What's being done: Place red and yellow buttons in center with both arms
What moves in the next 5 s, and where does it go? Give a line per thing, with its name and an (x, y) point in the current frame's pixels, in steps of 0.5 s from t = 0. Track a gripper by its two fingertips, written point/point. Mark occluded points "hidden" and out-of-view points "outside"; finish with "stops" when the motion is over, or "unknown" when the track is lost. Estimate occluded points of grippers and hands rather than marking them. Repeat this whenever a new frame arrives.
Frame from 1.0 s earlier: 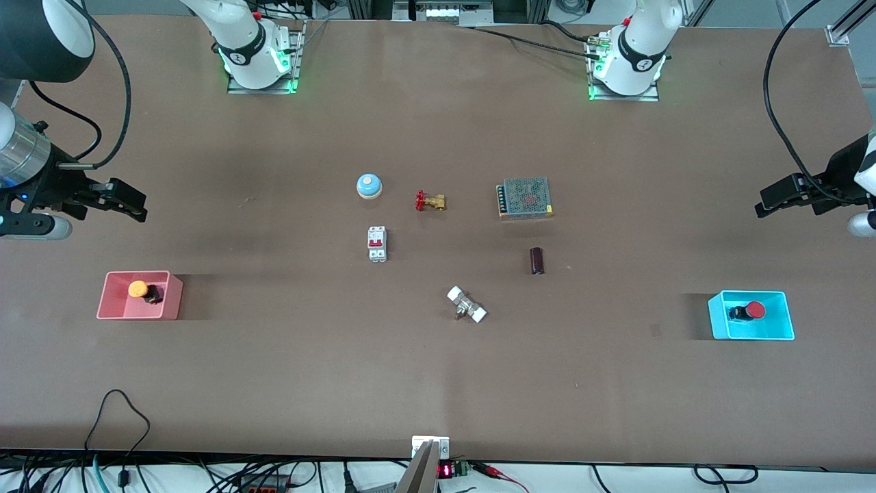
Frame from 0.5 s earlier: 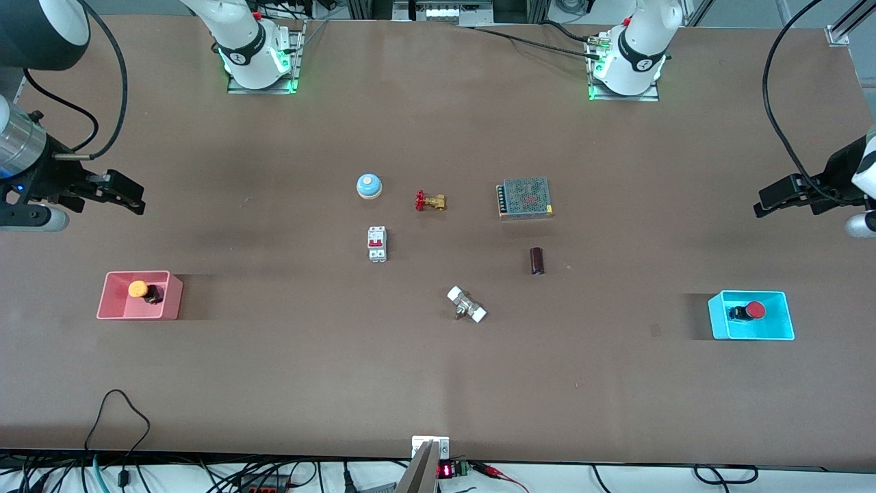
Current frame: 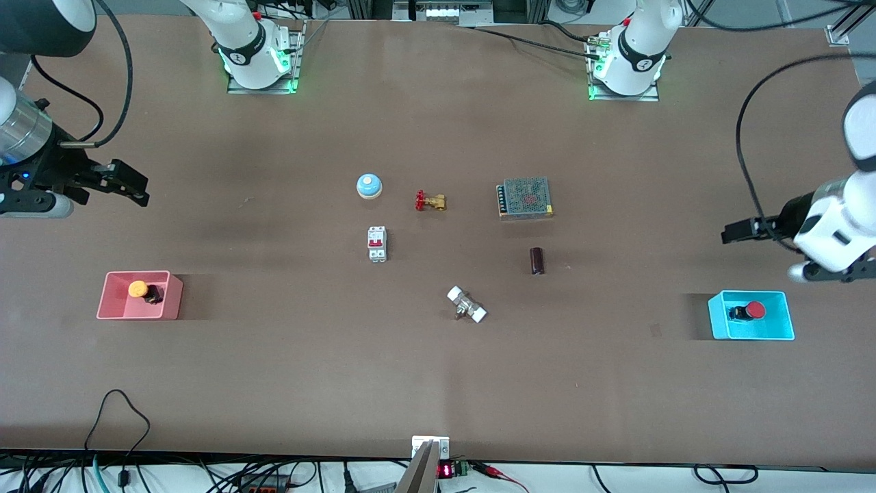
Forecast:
yellow push button: (144, 290) (144, 290) (144, 290) (144, 290) (144, 290) (144, 290) (144, 290) (144, 290) (144, 290) (144, 290) (153, 269)
red push button: (747, 311) (747, 311) (747, 311) (747, 311) (747, 311) (747, 311) (747, 311) (749, 312) (755, 315) (776, 279) (704, 260)
robot's left gripper: (724, 238)/(770, 236) (729, 292)/(771, 289) (745, 312)/(786, 308) (735, 311)/(773, 309) (732, 308)/(770, 306) (731, 308)/(769, 309) (728, 307)/(764, 308) (731, 309)/(749, 309) (741, 315)/(758, 316) (753, 276)/(771, 276) (663, 244)/(679, 244)
robot's right gripper: (88, 200)/(143, 202) (97, 199)/(151, 200) (111, 249)/(159, 244) (98, 289)/(142, 280) (105, 305)/(147, 295) (114, 304)/(154, 294) (118, 303)/(157, 292) (122, 300)/(156, 290) (131, 299)/(151, 292) (132, 299)/(150, 293) (105, 280)/(124, 273)

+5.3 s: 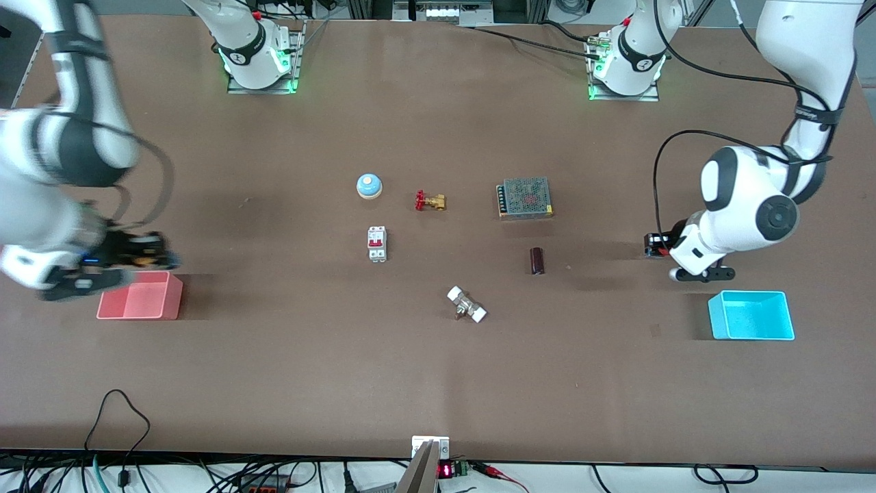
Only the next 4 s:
yellow push button: (159, 256) (253, 259) (299, 256) stops
robot's left gripper: (647, 245)/(662, 244) (642, 251)/(657, 249) (662, 259)/(696, 254) (726, 263)/(772, 257) (764, 251)/(815, 244) (765, 232)/(817, 226) (760, 215)/(812, 209) (764, 214)/(816, 209) (766, 207)/(818, 202)
robot's right gripper: (146, 263)/(166, 258) (246, 272)/(264, 269) (280, 262)/(298, 261) (292, 258)/(309, 256) (295, 260)/(312, 259) (290, 261)/(317, 258) (252, 269)/(293, 269) (68, 223)/(122, 224) (76, 189)/(132, 189)

